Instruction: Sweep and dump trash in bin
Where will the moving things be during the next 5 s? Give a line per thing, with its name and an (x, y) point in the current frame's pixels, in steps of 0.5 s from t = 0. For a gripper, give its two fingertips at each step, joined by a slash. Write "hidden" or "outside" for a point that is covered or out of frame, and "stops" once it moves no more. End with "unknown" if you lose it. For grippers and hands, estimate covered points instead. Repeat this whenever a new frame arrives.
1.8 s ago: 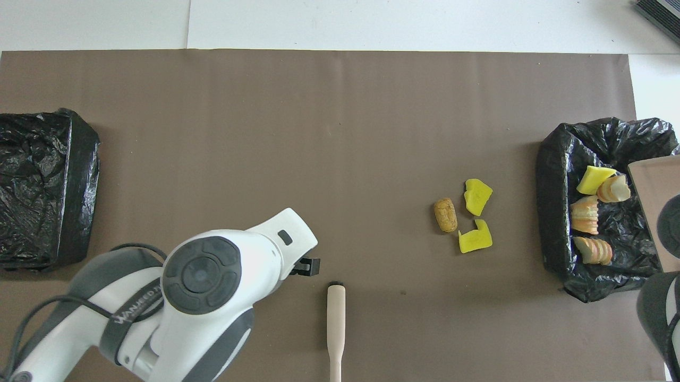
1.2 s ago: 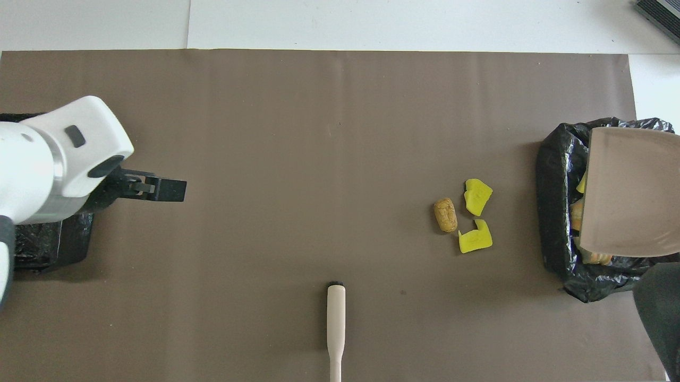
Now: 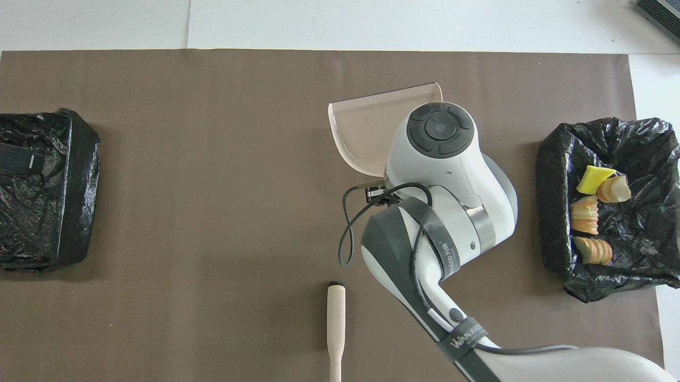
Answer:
beige dustpan: (389, 143) (340, 158) (336, 169) (335, 173) (335, 173) (335, 173) (335, 173) (335, 173) (335, 173) (338, 168) (339, 164)
beige hand brush: (336, 342) (336, 342) (336, 342) (336, 342) (336, 342) (336, 342) (336, 342) (337, 346) (390, 328) (469, 275) (500, 239)
robot's left gripper: (36, 163)/outside (40, 173)/outside (42, 184)/outside (42, 185)/outside (54, 185)/outside (189, 184)/(136, 164) (297, 193)/(255, 176) (343, 209)/(306, 197) (348, 219)/(312, 210) (337, 219)/(322, 215) (325, 209)/(313, 203)
robot's right gripper: (414, 199)/(399, 202) (341, 210)/(328, 209) (335, 216)/(320, 214) (341, 224)/(320, 220) (367, 282)/(321, 282) (355, 365)/(312, 369) outside outside (392, 380)/(379, 381) (476, 314)/(463, 316) (526, 263)/(513, 266)

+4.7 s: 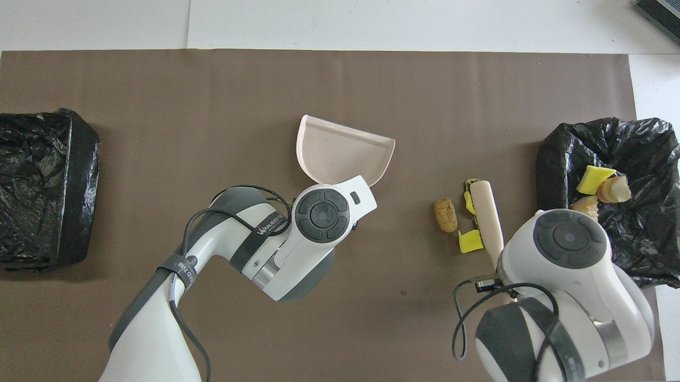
beige dustpan: (340, 164) (338, 164) (320, 180) (324, 204) (324, 215) (322, 218) stops
beige hand brush: (497, 253) (502, 231) (484, 243) (451, 254) (455, 256) (422, 264) (380, 272) (364, 276) (386, 279) (419, 293) (459, 312)
brown bread roll: (445, 215) (445, 215) (445, 215) (407, 225) (403, 226) (385, 229) (342, 228) (313, 226) stops
yellow sponge chunk: (477, 196) (477, 196) (462, 204) (425, 216) (426, 218) (403, 224) (359, 231) (336, 233) (345, 231) stops
notched yellow sponge piece: (475, 238) (475, 238) (463, 246) (429, 267) (426, 270) hidden hidden hidden hidden hidden (436, 279)
robot's left gripper: (332, 214)/(319, 210) (316, 208)/(305, 200) (271, 207)/(265, 194) (269, 224)/(266, 210) (271, 231)/(269, 218) (270, 232)/(268, 219) stops
robot's right gripper: (503, 290)/(490, 292) (527, 257)/(515, 261) (506, 267)/(494, 270) (463, 282)/(453, 284) (469, 284)/(457, 285) (443, 292)/(432, 294) (397, 298)/(387, 299) (368, 308)/(356, 310) (408, 315)/(396, 317) (458, 343)/(445, 344) (483, 358)/(470, 356)

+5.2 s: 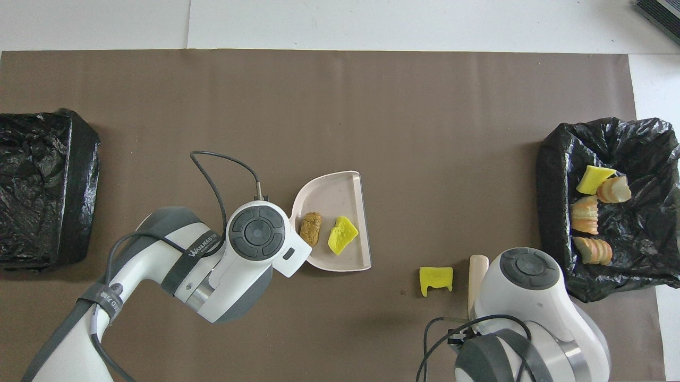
beige dustpan: (319, 223) (320, 246) (317, 249) (317, 250) (317, 250) (317, 250) (316, 250) (316, 246) (311, 240) stops
beige hand brush: (477, 319) (452, 312) (420, 300) (430, 289) (431, 298) (392, 312) (366, 313) (363, 311) (382, 310) (388, 309) (405, 297)
brown bread roll: (310, 229) (311, 251) (309, 254) (308, 255) (308, 255) (308, 255) (308, 254) (306, 249) (301, 244) stops
yellow sponge chunk: (342, 235) (342, 258) (340, 262) (339, 263) (339, 263) (332, 263) (326, 261) (324, 258) (322, 252) stops
notched yellow sponge piece: (436, 279) (425, 277) (390, 272) (381, 270) (382, 270) (362, 271) (342, 273) (337, 272) (344, 266) stops
robot's left gripper: (266, 237)/(266, 224) (264, 253)/(265, 239) (262, 256)/(262, 242) (262, 256)/(262, 242) (262, 256)/(262, 242) (262, 255)/(262, 241) (261, 253)/(261, 239) (259, 250)/(259, 237) stops
robot's right gripper: (480, 359)/(468, 357) (462, 343)/(451, 343) (435, 331)/(424, 331) (439, 324)/(428, 326) (464, 333)/(452, 336) (398, 348)/(387, 349) (368, 347)/(357, 348) (389, 349)/(377, 352) (407, 347)/(396, 351) (413, 347)/(401, 349) (415, 341)/(403, 342)

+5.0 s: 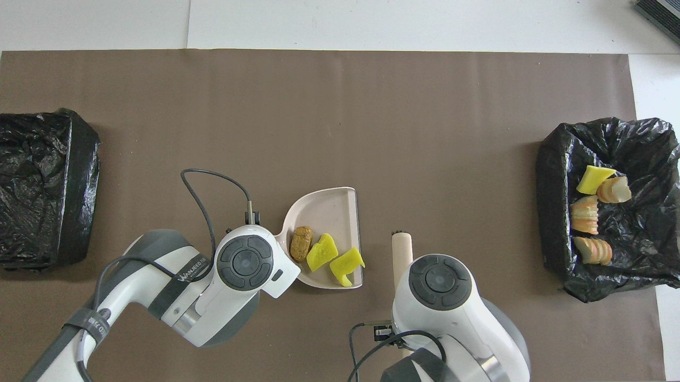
beige dustpan: (310, 240) (307, 236) (307, 236) (209, 205) (72, 188) (14, 177) (3, 180) hidden hidden hidden hidden
beige hand brush: (405, 297) (404, 302) (404, 302) (387, 309) (379, 313) stops
brown bread roll: (301, 243) (298, 241) (297, 241) (197, 205) (57, 195) hidden hidden hidden hidden (36, 171) (45, 176)
yellow sponge chunk: (322, 251) (319, 250) (319, 249) (215, 219) (82, 209) hidden hidden (0, 233) (2, 214) stops
notched yellow sponge piece: (346, 265) (343, 263) (343, 263) (237, 237) (108, 221) (21, 207) (6, 207) (10, 212) (19, 227) stops
robot's left gripper: (255, 247)/(255, 234) (252, 244)/(251, 231) (214, 220)/(214, 206) (122, 196)/(124, 181) outside outside outside outside outside outside outside
robot's right gripper: (415, 341)/(403, 342) (412, 345)/(400, 345) (406, 347)/(394, 347) (393, 348)/(381, 349) (391, 343)/(371, 344) (404, 306)/(361, 306) (456, 231)/(410, 231) (543, 195)/(488, 195) (621, 188)/(560, 185) (669, 191)/(609, 182) (670, 193)/(610, 184)

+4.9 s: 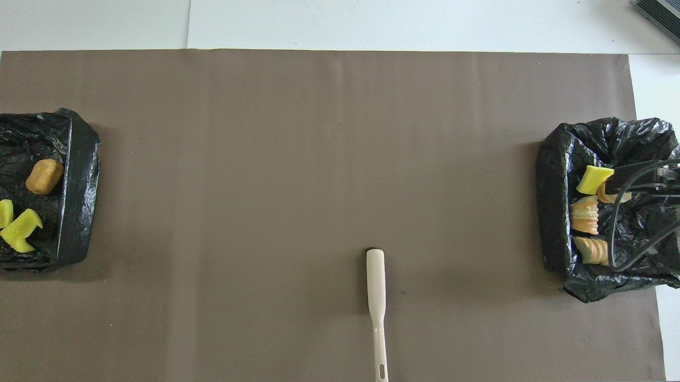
beige dustpan: hidden hidden (144, 130) (250, 132) (305, 130) (334, 120) (354, 139) (360, 152) stops
robot's left gripper: outside outside (100, 177)/(88, 164) (242, 193)/(227, 189) (311, 181)/(297, 180) (339, 170)/(324, 171) (367, 191)/(353, 192) (371, 191)/(347, 192) (355, 171)/(313, 173) (219, 156)/(166, 149) (78, 177)/(12, 161)

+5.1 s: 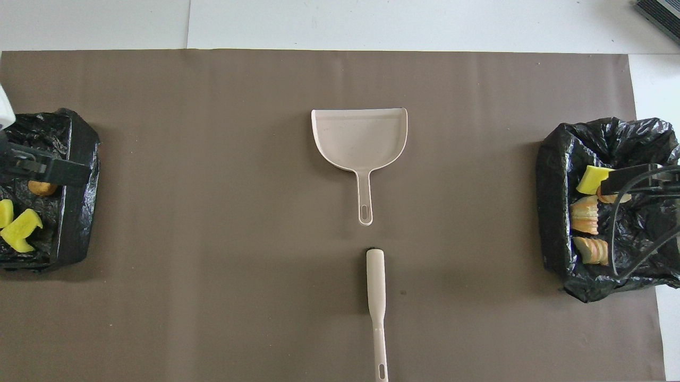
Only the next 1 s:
robot's left gripper: (63, 182)/outside (38, 183)/outside (31, 186)/outside

